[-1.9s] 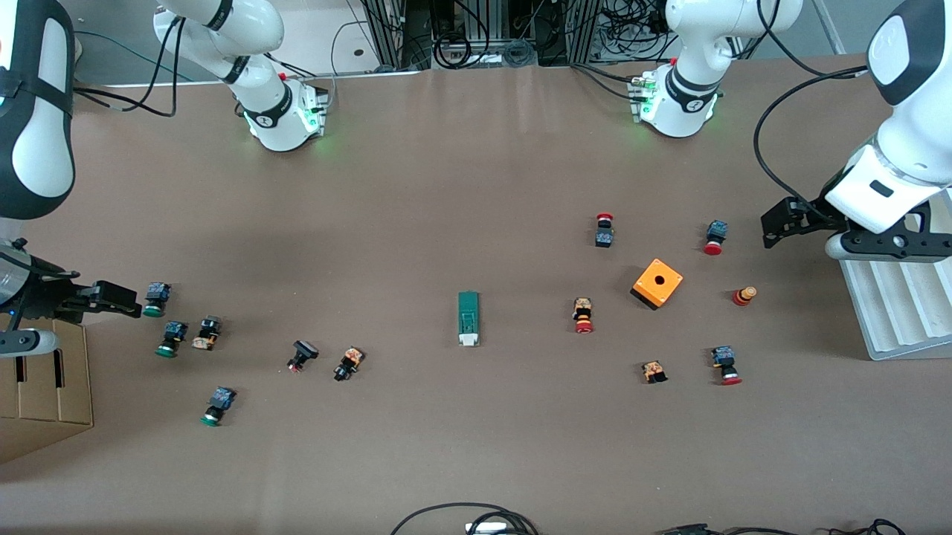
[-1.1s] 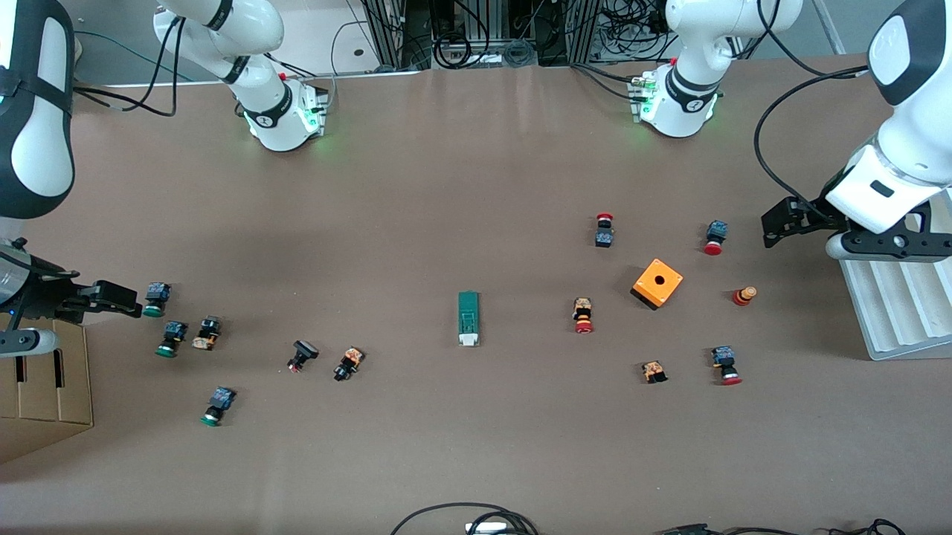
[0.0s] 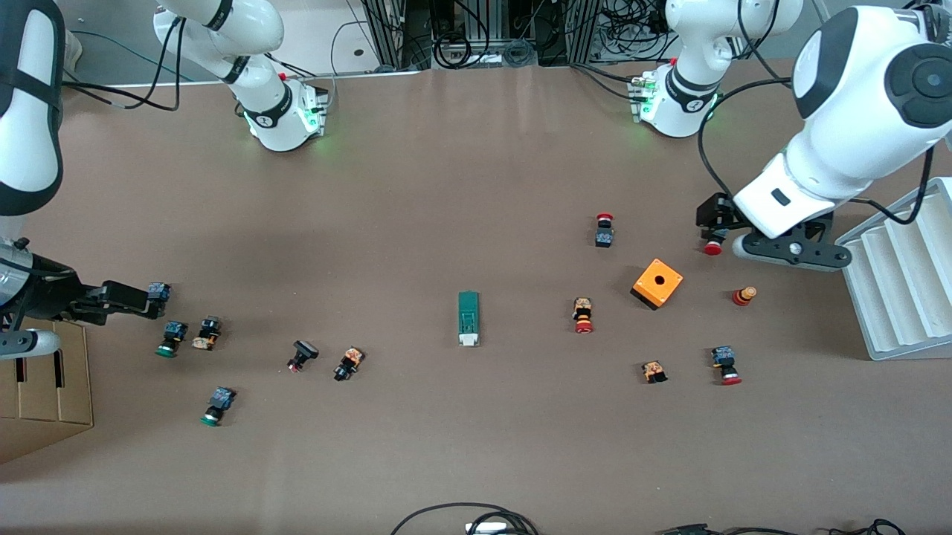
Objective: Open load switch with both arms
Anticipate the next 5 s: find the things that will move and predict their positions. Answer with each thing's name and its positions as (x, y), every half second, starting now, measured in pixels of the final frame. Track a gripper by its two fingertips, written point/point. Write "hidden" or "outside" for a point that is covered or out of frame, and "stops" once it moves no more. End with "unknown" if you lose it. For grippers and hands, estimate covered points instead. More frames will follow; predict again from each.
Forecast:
robot's left gripper: (706, 235)/(763, 244) (680, 262)/(735, 270) (560, 272)/(612, 270) (495, 281)/(542, 272) (463, 285)/(505, 274) (450, 287)/(489, 277) (450, 294)/(487, 288) (446, 299)/(483, 295) (452, 302)/(488, 298) (454, 299)/(481, 296) (459, 301)/(478, 299)
robot's right gripper: (109, 320)/(155, 315) (111, 322)/(157, 317) (108, 322)/(154, 317) (109, 322)/(155, 318) (121, 324)/(166, 319) (137, 326)/(182, 320) (138, 327)/(183, 319) (137, 327)/(182, 317) (163, 333)/(209, 316) (228, 337)/(273, 316) (280, 343)/(324, 318)

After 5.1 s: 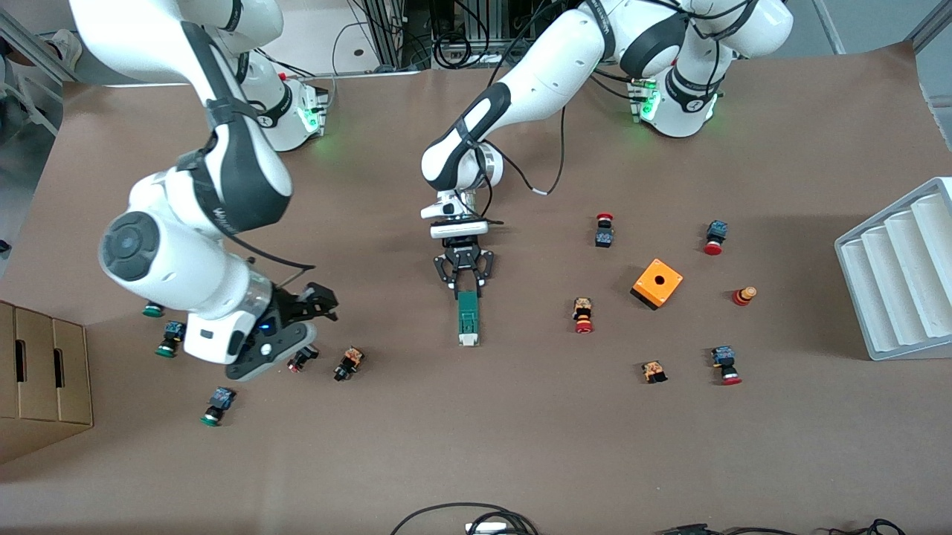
robot's right gripper: (290, 345)/(334, 318) (331, 348)/(372, 319) (366, 355)/(400, 319) (393, 362)/(410, 318) (435, 355)/(444, 314) (444, 359)/(451, 319) (455, 360)/(460, 322) (455, 364)/(460, 326) (462, 359)/(466, 323) stops

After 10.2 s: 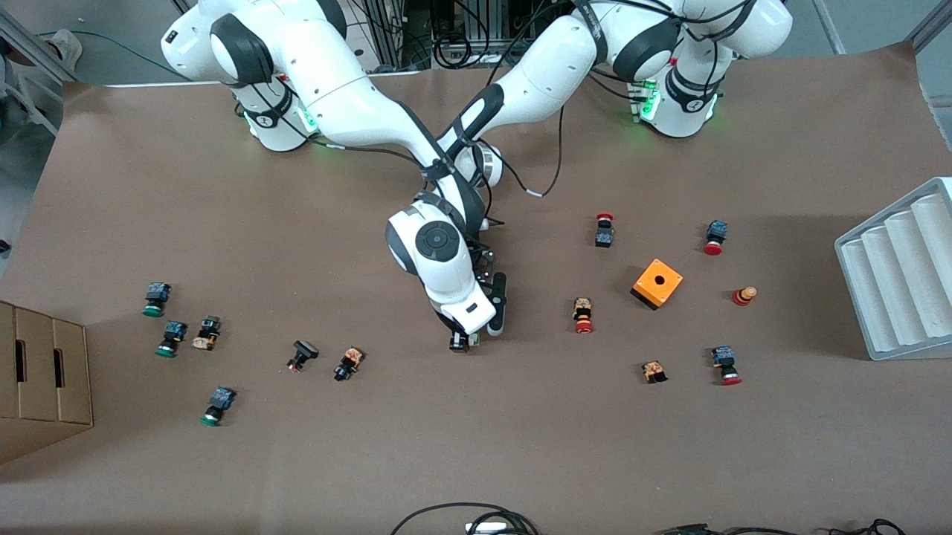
robot's right gripper: (466, 348)/(469, 327) (466, 346)/(468, 325) (465, 345)/(468, 324) (465, 344)/(467, 324) (465, 343)/(468, 323) (465, 343)/(467, 323) (465, 339)/(467, 319) (465, 337)/(467, 318) (462, 328)/(464, 308) stops

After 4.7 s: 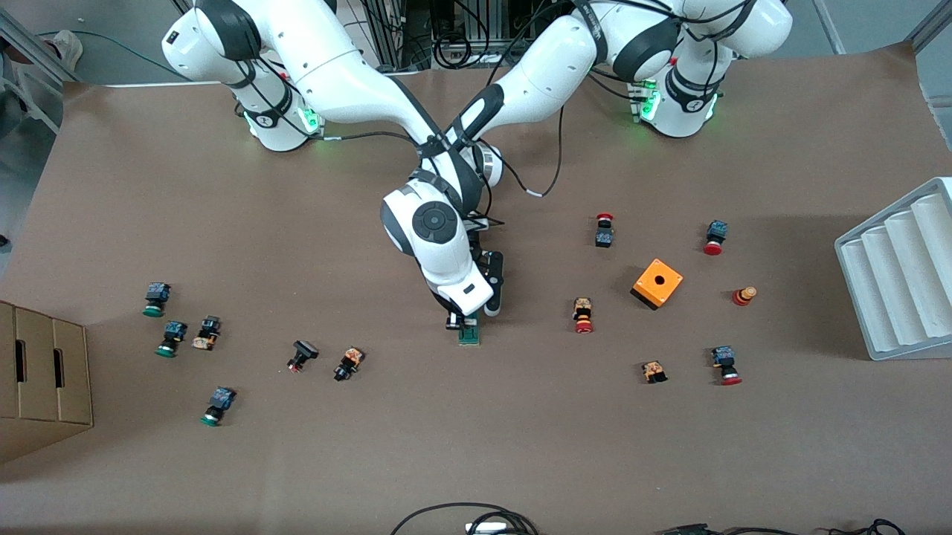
robot's right gripper: (462, 325)/(464, 306) (465, 319)/(468, 300) (466, 316)/(469, 298) (466, 316)/(469, 297) (468, 311)/(471, 294) stops

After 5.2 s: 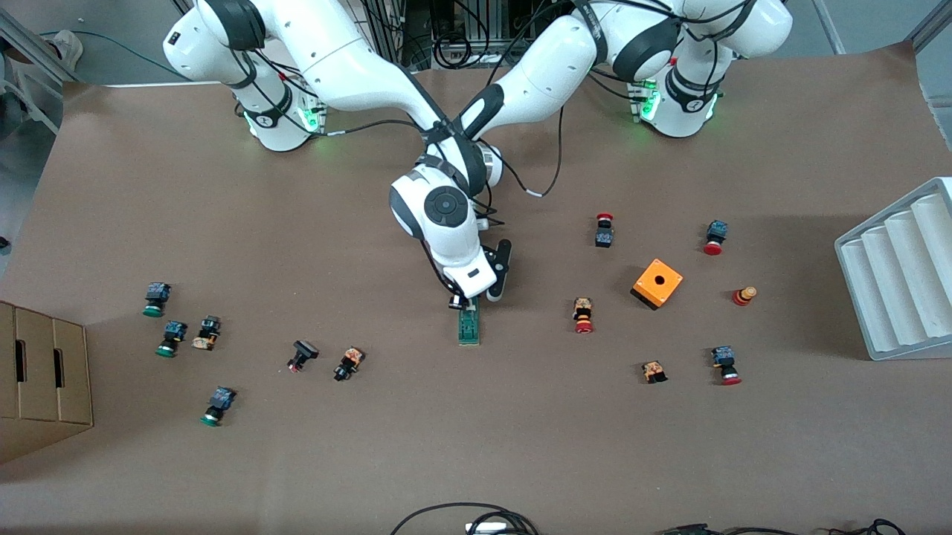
robot's left gripper: (458, 301)/(479, 299) (458, 301)/(479, 299) (458, 301)/(479, 299) (458, 301)/(479, 299) (458, 301)/(479, 299) (458, 301)/(479, 299) (458, 301)/(479, 299) (456, 303)/(489, 299) (452, 301)/(489, 297) (449, 293)/(486, 285) (446, 285)/(483, 276)
robot's right gripper: (466, 304)/(470, 288) (466, 304)/(470, 288) (467, 304)/(471, 288) (465, 311)/(473, 281) (459, 312)/(469, 276) (444, 307)/(458, 268) (391, 318)/(417, 276) (347, 310)/(387, 278) (246, 322)/(295, 300) (167, 323)/(217, 310) (145, 297)/(196, 284)

